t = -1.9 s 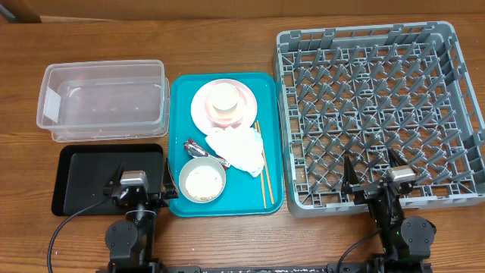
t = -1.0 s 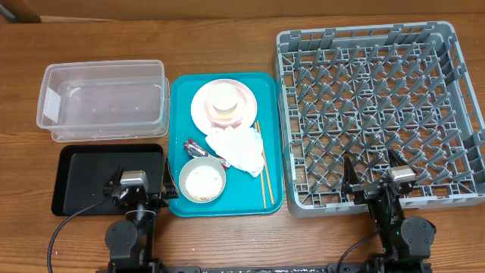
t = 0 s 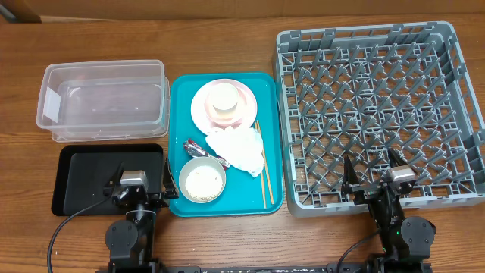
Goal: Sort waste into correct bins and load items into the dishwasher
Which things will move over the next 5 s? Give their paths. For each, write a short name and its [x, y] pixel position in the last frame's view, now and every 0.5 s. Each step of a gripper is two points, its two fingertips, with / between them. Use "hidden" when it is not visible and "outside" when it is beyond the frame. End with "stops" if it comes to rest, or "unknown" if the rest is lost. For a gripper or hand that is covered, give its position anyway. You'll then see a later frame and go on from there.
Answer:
robot's left gripper: [125, 162]/[166, 159] [125, 162]/[166, 159] [127, 162]/[167, 159] [128, 171]/[171, 170] [171, 157]/[201, 147] [191, 163]/[199, 161] [215, 173]/[230, 174] [219, 176]/[230, 178] [219, 183]/[229, 184] [218, 188]/[226, 189] [223, 187]/[223, 187]

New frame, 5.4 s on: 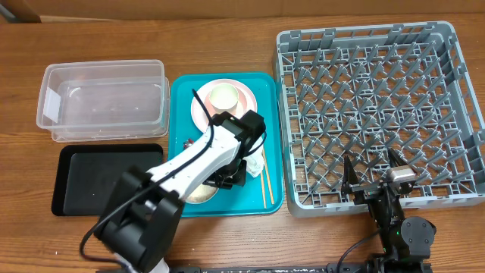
grey bowl: [198, 180] [166, 167] [134, 161] [118, 162] [95, 161] [94, 157] [92, 155] [104, 162] [139, 149] [173, 167] [191, 182]
white rice: [199, 184] [165, 172] [130, 167] [119, 180] [105, 191] stops
robot's left gripper: [218, 187]/[219, 187] [181, 158]/[181, 158] [142, 148]/[142, 148] [114, 155]/[114, 155] [92, 157]/[92, 157] [91, 155]/[91, 155] [90, 154]/[89, 154] [98, 158]/[98, 158] [141, 141]/[141, 141] [197, 170]/[197, 170] [217, 185]/[218, 185]

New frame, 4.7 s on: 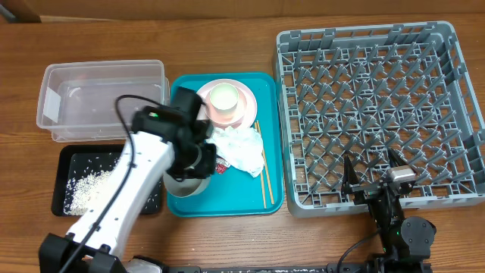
grey bowl: [186, 174] [192, 186] [189, 193] stops
red and silver wrapper: [206, 155] hidden hidden hidden hidden [206, 155] [206, 155] [206, 155] [201, 150] [165, 125] [120, 108]
robot's left gripper: [209, 174]/[210, 174] [215, 189]/[215, 189] [211, 195]/[211, 195] [205, 195]/[212, 195] [212, 167]/[227, 167] [201, 160]/[218, 154] [195, 162]/[207, 156] [197, 160]/[208, 155] [202, 159]/[202, 159] [164, 102]/[164, 102] [105, 104]/[105, 104]

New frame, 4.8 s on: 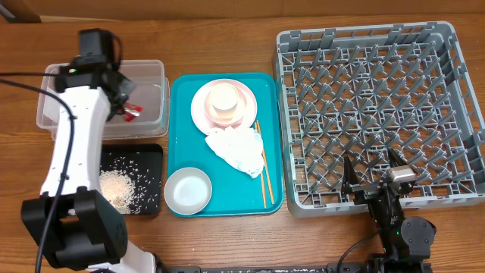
red and silver wrapper: [123, 108] [116, 108] [109, 108] [108, 108] [108, 108] [108, 108] [108, 108] [108, 108] hidden hidden hidden
crumpled white napkin: [238, 149] [238, 149] [238, 149] [238, 149] [238, 149] [238, 149] [238, 151] [235, 142] [185, 113] [150, 100] [142, 103]
robot's left gripper: [115, 101]/[116, 101] [102, 109]/[105, 105] [94, 101]/[110, 84] [178, 107]/[198, 98] [235, 141]/[258, 140] [231, 159]/[251, 151] [234, 163]/[244, 158] [236, 158]/[236, 158] [182, 108]/[182, 108] [137, 107]/[138, 107] [129, 110]/[131, 107]

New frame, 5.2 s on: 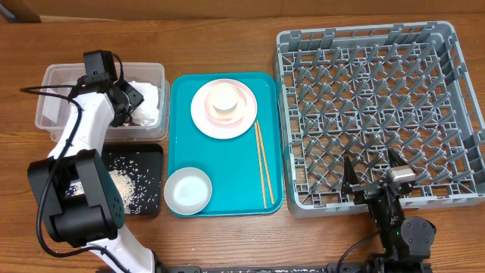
robot's left gripper: [124, 113]/[135, 101] [131, 92]/[144, 78] [137, 115]/[161, 90] [155, 100]/[178, 78] [139, 103]/[168, 83] [120, 108]/[153, 89] stops
robot's right gripper: [347, 157]/[388, 150] [347, 157]/[388, 150] [343, 159]/[383, 150] [339, 161]/[375, 151] [351, 130]/[389, 126] [250, 156]/[279, 138] [214, 182]/[235, 168] [224, 163]/[232, 158] [220, 167]/[232, 160] [250, 155]/[264, 151] [250, 156]/[263, 154]

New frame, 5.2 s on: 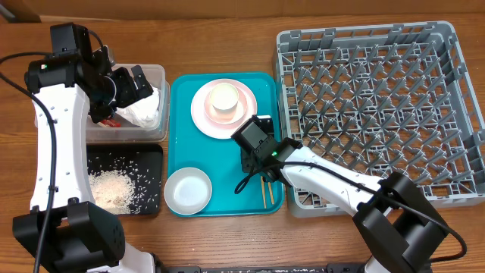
wooden chopstick: [260, 165] [260, 165] [257, 165] [250, 165] [251, 164] [256, 157] [280, 143] [303, 129] [323, 117] [322, 122] [320, 127]
robot's right gripper: [250, 155]/[263, 154] [252, 157]/[262, 156] [250, 159]/[258, 158] [251, 159]/[255, 158] [253, 157]/[253, 157] [252, 144]/[252, 144] [295, 103]/[295, 103] [324, 100]/[325, 100] [321, 107]/[323, 106] [311, 107]/[319, 106] [260, 121]/[271, 119]

